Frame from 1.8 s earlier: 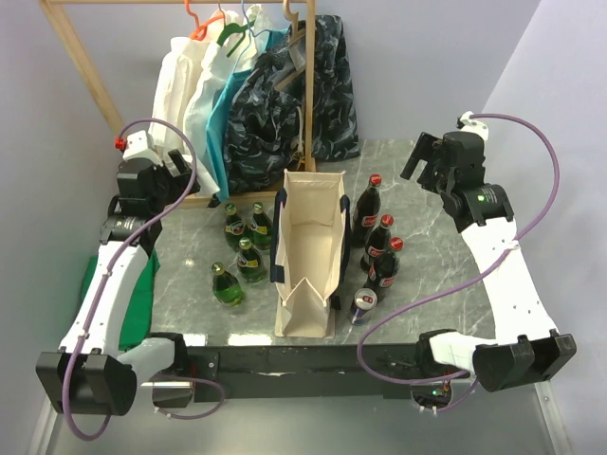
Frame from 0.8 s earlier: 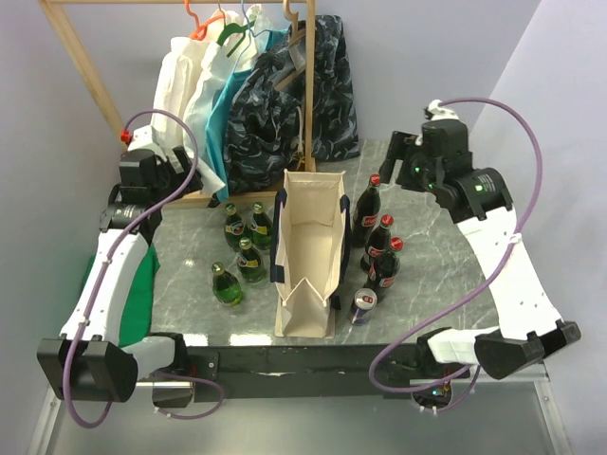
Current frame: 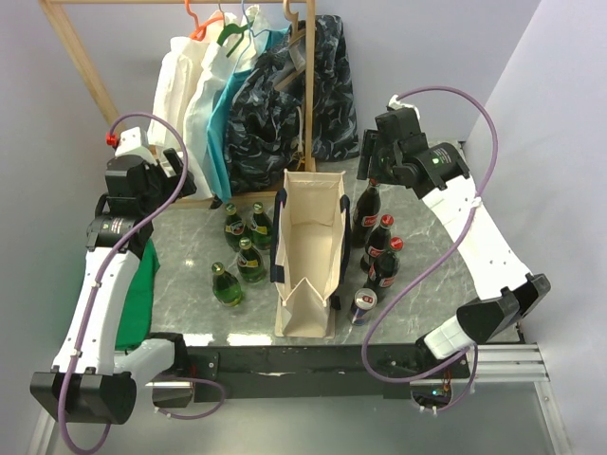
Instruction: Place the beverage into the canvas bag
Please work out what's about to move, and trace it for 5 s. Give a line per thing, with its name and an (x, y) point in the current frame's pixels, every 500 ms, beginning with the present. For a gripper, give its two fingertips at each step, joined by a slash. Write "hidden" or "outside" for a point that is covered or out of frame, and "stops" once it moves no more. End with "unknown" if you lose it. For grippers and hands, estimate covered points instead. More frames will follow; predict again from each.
cola bottle with red cap: (365, 214) (365, 214) (365, 214) (365, 214) (365, 214) (370, 215) (371, 210) (371, 208) (373, 203) (375, 193) (378, 187)
robot's left gripper: (158, 186)/(191, 175) (158, 186)/(191, 175) (157, 186)/(190, 175) (157, 187)/(190, 175) (169, 185)/(201, 178) (219, 206)/(241, 208) (269, 213)/(279, 215) (273, 218)/(282, 219) (271, 215)/(271, 215) (273, 215)/(273, 215) (277, 214)/(277, 214)
robot's right gripper: (361, 172)/(388, 175) (362, 182)/(385, 185) (367, 183)/(381, 185) (369, 183)/(381, 184) (369, 183)/(381, 184) (374, 186)/(387, 187) (376, 179)/(389, 180) (376, 178)/(388, 179) (378, 173)/(390, 174) (384, 154)/(397, 156) (390, 146)/(403, 148)

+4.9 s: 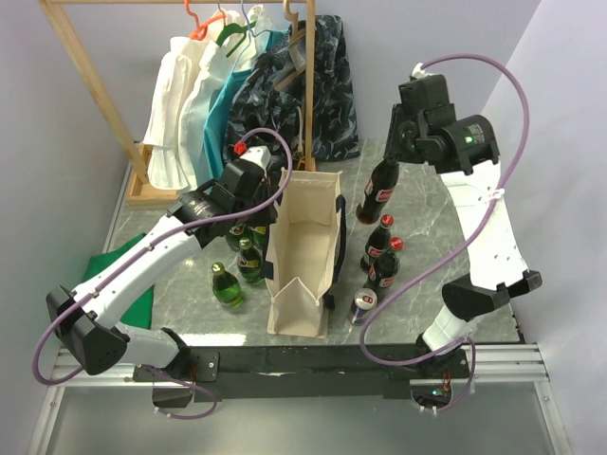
cola bottle with red cap: (378, 189) (375, 179) (374, 168) (374, 162) (358, 157) (343, 164) (338, 171) (334, 187) (334, 189) (330, 188) (327, 201)
beige canvas bag: (303, 251) (304, 250) (304, 248) (304, 247) (304, 247) (304, 247) (306, 246) (306, 244) (306, 243) (312, 241) (314, 241)
robot's left gripper: (276, 215)/(276, 215) (279, 213)/(279, 213) (283, 209)/(283, 209) (283, 208)/(283, 208) (282, 208)/(282, 208) (283, 208)/(283, 208) (283, 207)/(283, 207) (285, 205)/(285, 205) (281, 205)/(281, 205) stops
robot's right gripper: (389, 150)/(402, 152) (387, 143)/(400, 145) (394, 123)/(407, 126) (395, 113)/(409, 115) (387, 98)/(400, 100) (364, 100)/(376, 102) (347, 117)/(360, 117) (328, 144)/(341, 142) (330, 144)/(343, 142) (331, 141)/(343, 139) (323, 169)/(334, 166)

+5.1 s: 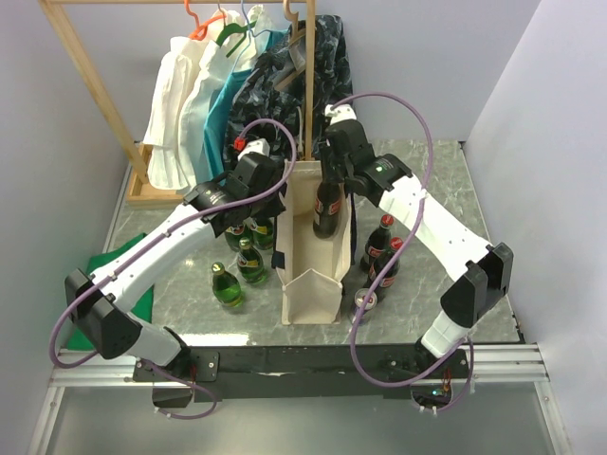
robot's left gripper: (282, 207)/(282, 207) (283, 207)/(283, 207) (283, 206)/(283, 206) (282, 206)/(285, 206) (282, 206)/(285, 205) (281, 205)/(286, 204) (277, 197)/(292, 195) (250, 193)/(279, 190) (227, 201)/(258, 196) (235, 206)/(264, 203) (246, 209)/(270, 208)
robot's right gripper: (325, 169)/(336, 166) (325, 169)/(337, 167) (326, 173)/(338, 171) (327, 173)/(338, 171) (321, 162)/(344, 159) (322, 157)/(348, 154) (334, 165)/(361, 163) (337, 179)/(364, 177) (335, 190)/(361, 188) (334, 209)/(360, 207) (336, 211)/(361, 209)

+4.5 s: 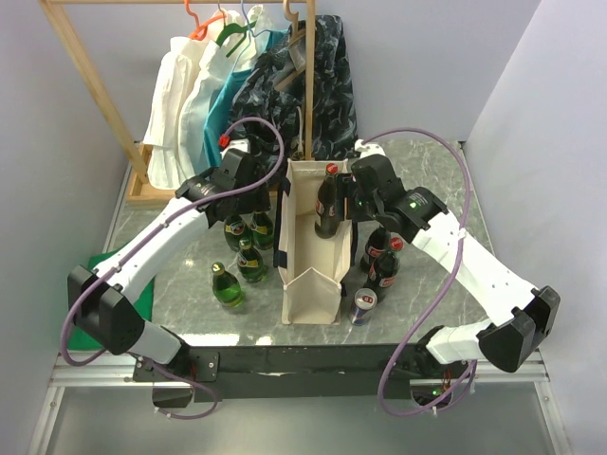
green glass bottle: (262, 228) (262, 228) (262, 228) (262, 228) (262, 228) (260, 215) (256, 198) (252, 186) (260, 178) (274, 165) (291, 167)
robot's left gripper: (235, 206)/(264, 203) (246, 209)/(270, 208) (251, 211)/(267, 210) (254, 211)/(265, 211) (254, 211)/(264, 210) (252, 196)/(262, 196) (248, 182)/(259, 182) (245, 158)/(256, 158) (248, 147)/(260, 148) (261, 131)/(272, 133) (273, 126)/(283, 128)
robot's right gripper: (335, 209)/(360, 207) (336, 211)/(361, 209) (337, 216)/(362, 214) (337, 219)/(363, 217) (337, 219)/(362, 218) (345, 219)/(354, 219) (351, 221)/(352, 221) stops

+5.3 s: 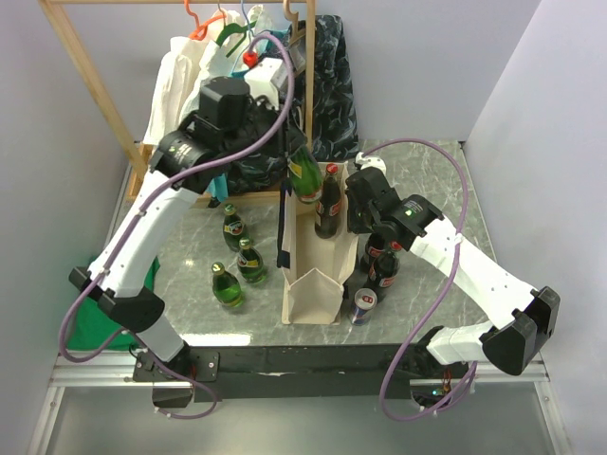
green glass bottle: (303, 173) (302, 188) (296, 189) (294, 195) (297, 203) (300, 209) (301, 214) (300, 217) (300, 219) (302, 222) (302, 223)
robot's left gripper: (296, 135)/(306, 138) (297, 155)/(307, 158) (292, 159)/(302, 161) (291, 165)/(302, 167) (296, 174)/(306, 177) (299, 183)/(309, 185) (299, 188)/(309, 190) (298, 193)/(307, 194) (298, 194)/(307, 196) (297, 200)/(306, 201) (298, 200)/(308, 201)

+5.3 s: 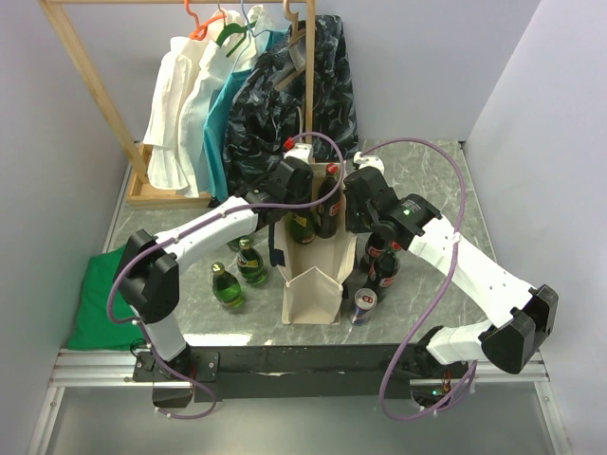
robot's left gripper: (298, 198)/(308, 200) (296, 194)/(314, 197) (294, 194)/(315, 197) (294, 182)/(318, 185) (292, 168)/(317, 171) (277, 165)/(306, 169) (269, 179)/(300, 184) (261, 196)/(292, 202) (258, 198)/(292, 204) stops
robot's right gripper: (350, 221)/(350, 221) (349, 221)/(349, 221) (349, 221)/(349, 221) (345, 221)/(351, 221) (343, 220)/(351, 220) (342, 215)/(351, 214) (351, 203)/(364, 203) (362, 201)/(380, 201) (378, 204)/(400, 205) (388, 215)/(411, 215) (405, 248)/(430, 247)

